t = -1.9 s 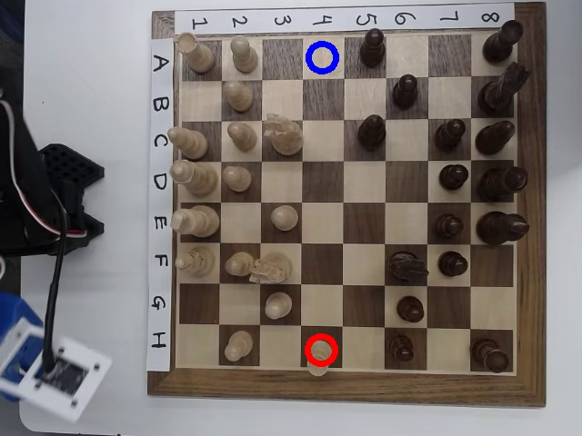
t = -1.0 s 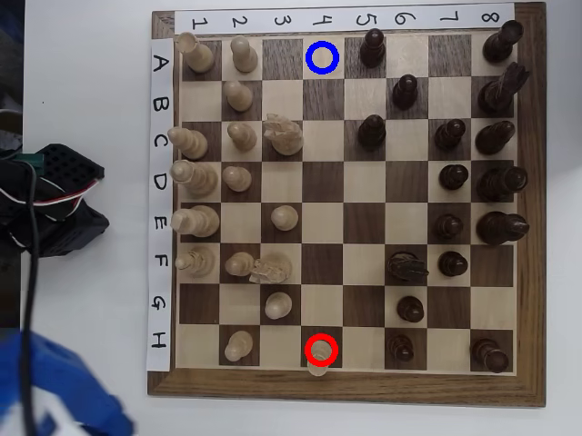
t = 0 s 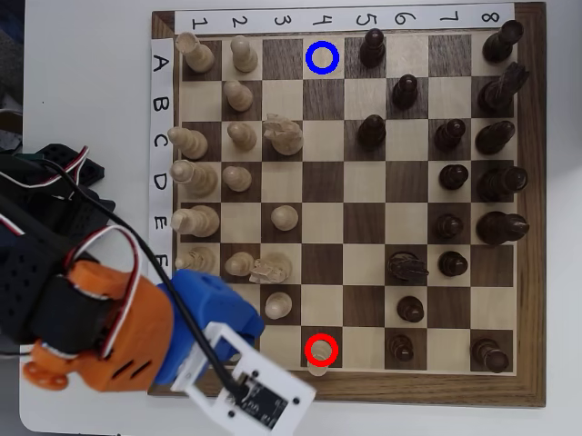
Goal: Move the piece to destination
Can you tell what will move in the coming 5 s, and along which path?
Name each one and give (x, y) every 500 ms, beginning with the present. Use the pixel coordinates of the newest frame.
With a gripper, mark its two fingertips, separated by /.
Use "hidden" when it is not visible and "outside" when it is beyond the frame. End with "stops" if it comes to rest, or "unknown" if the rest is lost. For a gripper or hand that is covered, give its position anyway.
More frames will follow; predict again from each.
gripper: (262, 328)/(262, 328) (285, 331)/(284, 331) (291, 346)/(283, 360) (296, 344)/(280, 376) (311, 328)/(293, 370) (313, 321)/(296, 363) (329, 333)/(311, 375) (333, 332)/(314, 374) (332, 341)/(313, 382) (334, 342)/(315, 382) (337, 342)/(319, 381)

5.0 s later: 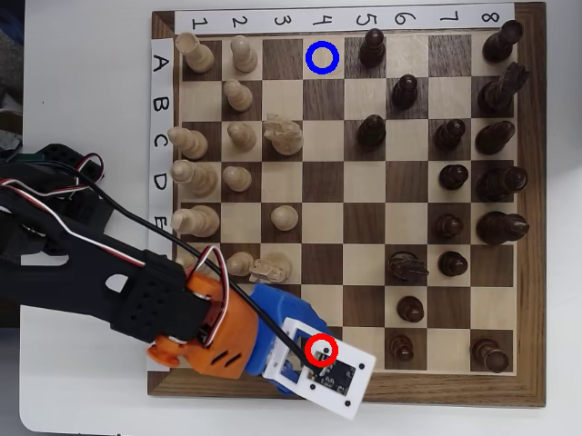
white wooden rook: hidden hidden hidden hidden hidden hidden (327, 372) (325, 346) (292, 268) (239, 168) (186, 68)
gripper: (337, 342)/(319, 381) (340, 353)/(321, 390) (340, 353)/(328, 377) (341, 358)/(336, 367) (341, 358)/(336, 367) (342, 361)/(336, 369) (346, 374)/(340, 383) (344, 344)/(338, 356) (318, 275)/(313, 290) (264, 158)/(263, 177) (194, 30)/(200, 51)

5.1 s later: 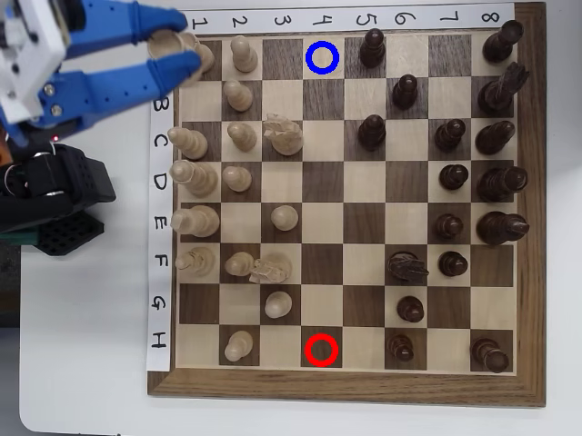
white wooden rook: (176, 48) (173, 17) (215, 26) (236, 26) (254, 21) (288, 10) (311, 20) (321, 44) (322, 51) stops
gripper: (188, 18)/(194, 38) outside/(191, 1) outside/(238, 12) (246, 5)/(252, 19) outside outside outside (339, 17)/(344, 29) (340, 26)/(344, 37) (335, 25)/(340, 36) (332, 24)/(337, 35)

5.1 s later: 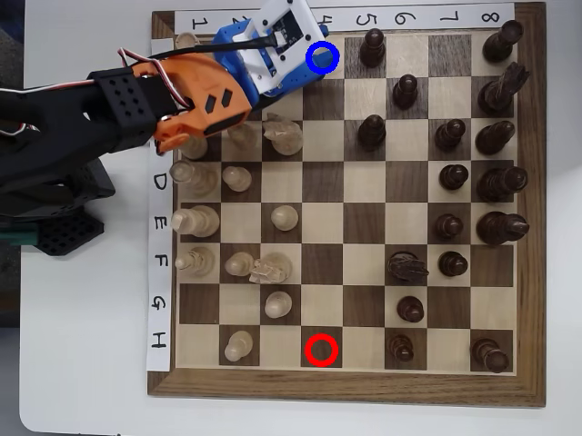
gripper: (332, 25)/(337, 36) (342, 15)/(346, 26) (343, 13)/(348, 24) (343, 18)/(347, 29) (347, 17)/(352, 28) (346, 21)/(357, 48) (338, 27)/(353, 64) (326, 1)/(344, 41) outside/(292, 5) (218, 2)/(237, 14) (192, 262)/(193, 267)

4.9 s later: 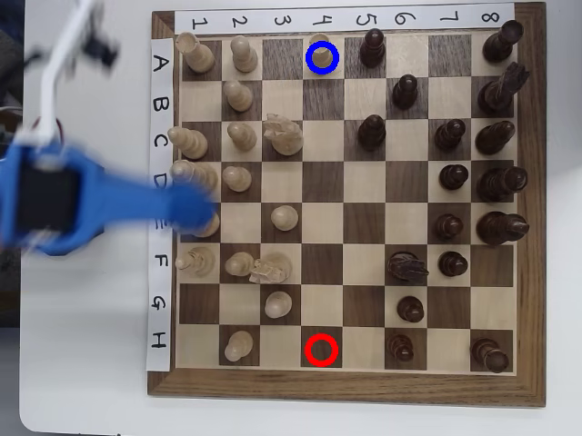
gripper: (213, 196)/(217, 201) (85, 419)/(84, 421) outside (55, 380)/(55, 380) (72, 355)/(72, 355) (71, 347)/(71, 347) (66, 344)/(66, 344) stops

